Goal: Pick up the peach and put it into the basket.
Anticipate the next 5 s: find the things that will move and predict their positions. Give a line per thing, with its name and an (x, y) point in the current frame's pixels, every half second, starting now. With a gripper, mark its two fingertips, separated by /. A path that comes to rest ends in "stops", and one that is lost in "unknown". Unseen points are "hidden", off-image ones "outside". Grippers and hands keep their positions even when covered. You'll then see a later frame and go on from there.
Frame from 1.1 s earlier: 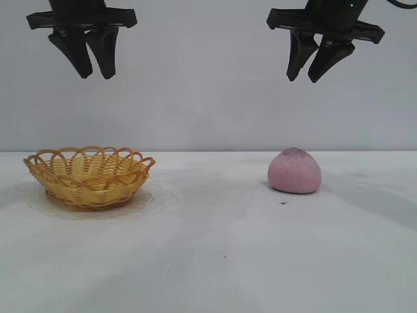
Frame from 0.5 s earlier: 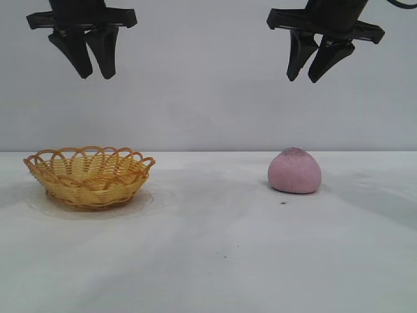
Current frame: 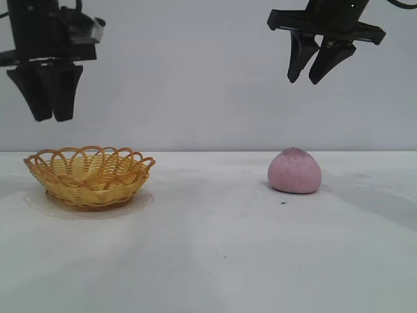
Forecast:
yellow wicker basket: (90, 178) (91, 178) (129, 170) (197, 165) (185, 193) stops
left gripper: (42, 120)/(64, 121) (45, 162)/(67, 165) (74, 163)/(85, 160) (124, 175)/(134, 158) (104, 207)/(124, 185) outside outside outside outside outside outside
right gripper: (292, 82)/(314, 84) (293, 83)/(315, 85) (293, 84)/(315, 85) (293, 85)/(315, 86) (293, 85)/(315, 86) (292, 85)/(315, 87) (291, 86)/(314, 88) (290, 87)/(313, 89) (289, 87)/(312, 89) (289, 88)/(312, 90) (289, 120)/(312, 123)

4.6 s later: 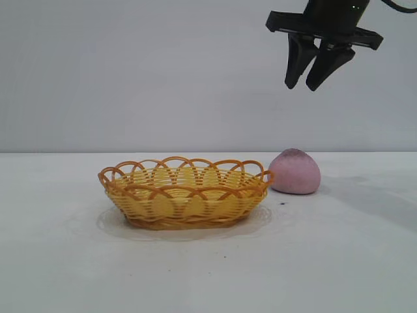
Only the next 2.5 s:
pink peach: (295, 171) (293, 173) (290, 169) (261, 124) (206, 107) (173, 152)
right gripper: (289, 89)/(312, 91) (289, 128)/(312, 131) (287, 153)/(306, 156) (257, 106)/(272, 102) (201, 87)/(220, 82) (167, 130)/(186, 125)

